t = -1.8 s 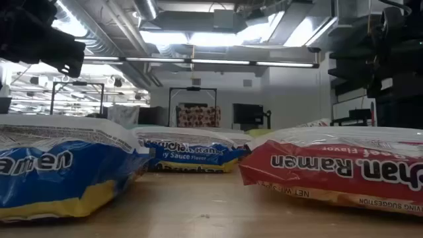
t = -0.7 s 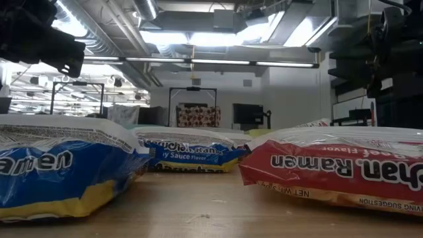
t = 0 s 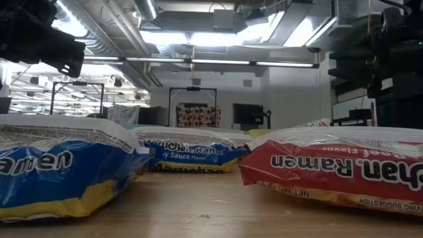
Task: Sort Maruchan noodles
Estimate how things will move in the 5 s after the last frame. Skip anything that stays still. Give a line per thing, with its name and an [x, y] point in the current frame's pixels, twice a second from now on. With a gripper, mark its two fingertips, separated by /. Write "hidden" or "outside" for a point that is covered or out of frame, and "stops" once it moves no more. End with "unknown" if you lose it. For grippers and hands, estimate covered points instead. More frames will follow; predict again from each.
robot's left gripper: [83, 48]/[75, 42] [90, 50]/[82, 45] [93, 26]/[86, 19] outside outside [102, 5]/outside [105, 16]/[103, 8] [105, 19]/[104, 11] [106, 21]/[105, 13] [107, 24]/[106, 16] [107, 25]/[106, 18]
robot's right gripper: [328, 59]/[328, 73] [329, 54]/[328, 69] [329, 44]/[328, 59] [318, 65]/[321, 70] [299, 121]/[306, 115] [303, 121]/[319, 117] [309, 102]/[319, 111] [311, 94]/[322, 102] [304, 125]/[318, 127] [301, 140]/[317, 139] [296, 141]/[311, 140]

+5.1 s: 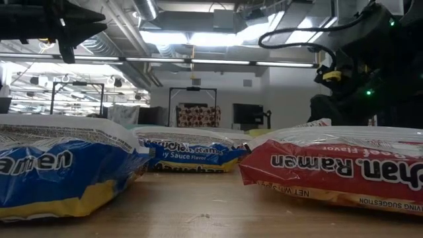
orange ramen packet: hidden hidden hidden hidden [286, 128] [282, 109] [278, 98] [273, 116] [273, 128] hidden hidden
robot's right gripper: [294, 139]/[308, 138] [292, 144]/[305, 143] [296, 145]/[304, 144] [299, 143]/[300, 143] [283, 129]/[283, 129] [275, 94]/[275, 94] [270, 91]/[270, 91] [267, 109]/[267, 109] [269, 123]/[269, 123] [268, 128]/[268, 128] [253, 108]/[262, 109]

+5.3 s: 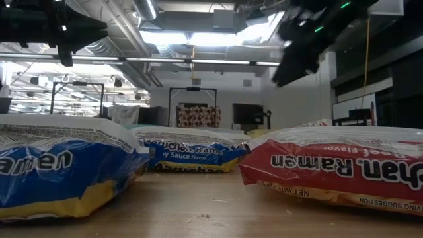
robot's left gripper: [108, 33]/[108, 26] [108, 33]/[108, 26] [108, 34]/[108, 28] [109, 42]/[109, 36] [109, 42]/[109, 36] [109, 43]/[109, 37] [109, 43]/[109, 37] [109, 44]/[109, 39] stops
robot's right gripper: [274, 81]/[279, 86] [347, 66]/[340, 80] [391, 112]/[372, 116] [395, 143]/[376, 138] [389, 152]/[384, 150] [374, 144]/[374, 143] [325, 116]/[325, 116] [356, 129]/[351, 130] [360, 149]/[350, 145] [355, 149]/[354, 148] [342, 133]/[342, 132]

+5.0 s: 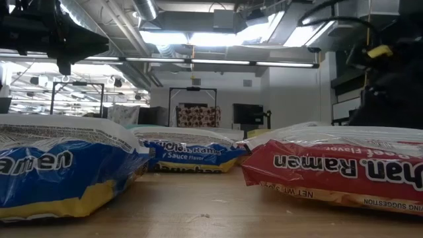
robot's right gripper: [342, 133]/[342, 132] [335, 118]/[335, 118] [367, 129]/[361, 124] [371, 149]/[368, 146] [368, 146]/[368, 146] [353, 123]/[353, 123] [336, 128]/[331, 121] [328, 142]/[326, 136] [327, 144]/[327, 144] [310, 125]/[310, 125] [346, 138]/[344, 133]

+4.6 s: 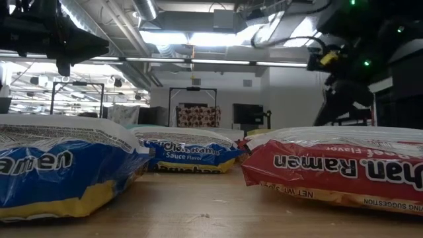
robot's left gripper: [109, 49]/[109, 44] [109, 49]/[109, 43] [109, 51]/[109, 45] [109, 53]/[109, 48] [109, 54]/[109, 49] [109, 53]/[109, 49] [109, 53]/[109, 49] [109, 57]/[108, 52] stops
robot's right gripper: [317, 128]/[317, 128] [345, 138]/[344, 130] [345, 138]/[344, 130] [341, 148]/[340, 140] [339, 151]/[339, 151] [313, 134]/[313, 134] [292, 118]/[294, 118] [284, 141]/[286, 133] [297, 154]/[303, 152] [301, 154]/[301, 154] [284, 139]/[284, 139]

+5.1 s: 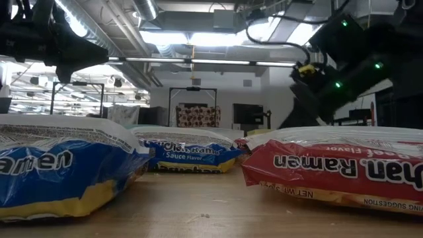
robot's right gripper: [277, 132]/[277, 132] [264, 117]/[264, 117] [280, 127]/[284, 127] [283, 129]/[283, 126] [279, 144]/[281, 139] [284, 153]/[285, 150] [284, 150]/[284, 150] [267, 123]/[267, 123] [295, 127]/[299, 126] [321, 148]/[325, 141] [314, 157]/[314, 150]

